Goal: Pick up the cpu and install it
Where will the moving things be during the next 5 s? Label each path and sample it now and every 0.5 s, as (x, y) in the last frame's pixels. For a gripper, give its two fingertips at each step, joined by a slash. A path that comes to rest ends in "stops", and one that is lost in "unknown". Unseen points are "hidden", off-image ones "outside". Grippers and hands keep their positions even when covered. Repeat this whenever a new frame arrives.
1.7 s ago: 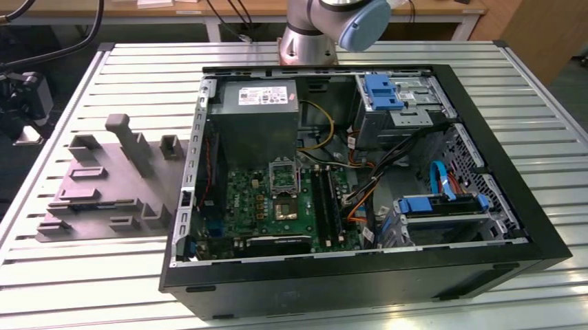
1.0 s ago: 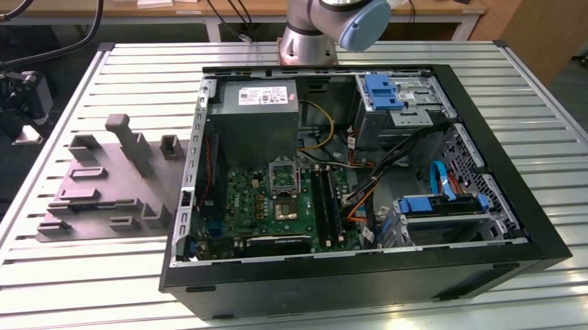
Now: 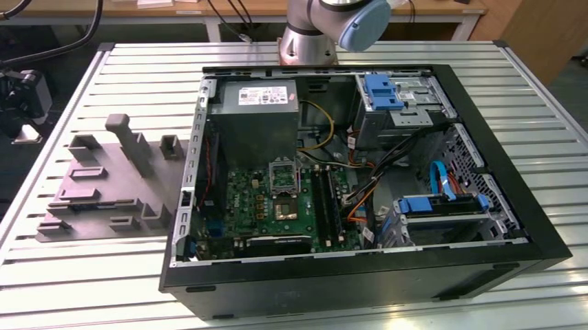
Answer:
silver square CPU: (27, 134) (25, 133) (25, 132) (24, 131) (22, 129) (19, 127) (18, 126) stops
gripper: (47, 144)/(21, 146) (47, 143)/(20, 145) (46, 142)/(19, 144) (45, 142)/(19, 144) (42, 138)/(15, 140) (41, 136)/(13, 138) stops

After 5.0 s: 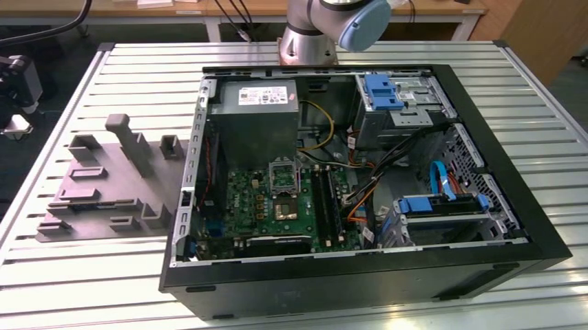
silver square CPU: (16, 124) (15, 123) (14, 122) (14, 122) (13, 121) (12, 120) (11, 119) (10, 117) (8, 115) stops
gripper: (38, 134)/(11, 136) (37, 133)/(10, 135) (37, 132)/(9, 134) (36, 132)/(8, 134) (35, 131)/(7, 133) (35, 130)/(7, 132) (33, 129)/(5, 131) (32, 127)/(4, 129) (30, 125)/(1, 127) stops

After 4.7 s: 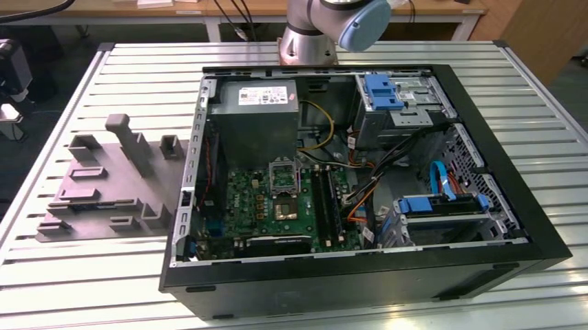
silver square CPU: (6, 113) (6, 113) (7, 113) (9, 113) (12, 113) (8, 108) (4, 104) (1, 99) stops
gripper: (28, 123)/outside (28, 123)/outside (28, 123)/outside (32, 123)/(3, 125) (34, 123)/(6, 125) (33, 121)/(4, 123) (27, 115)/outside (21, 109)/outside stops

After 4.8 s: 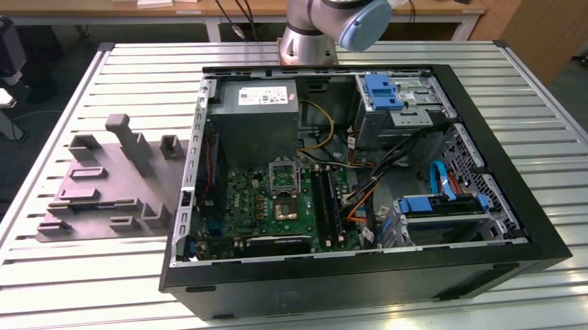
silver square CPU: (0, 98) (4, 97) (8, 97) (11, 97) (13, 97) (15, 97) stops
gripper: (21, 108)/outside (25, 108)/outside (30, 108)/outside (33, 107)/(3, 109) (35, 107)/(5, 109) (36, 107)/(6, 109) stops

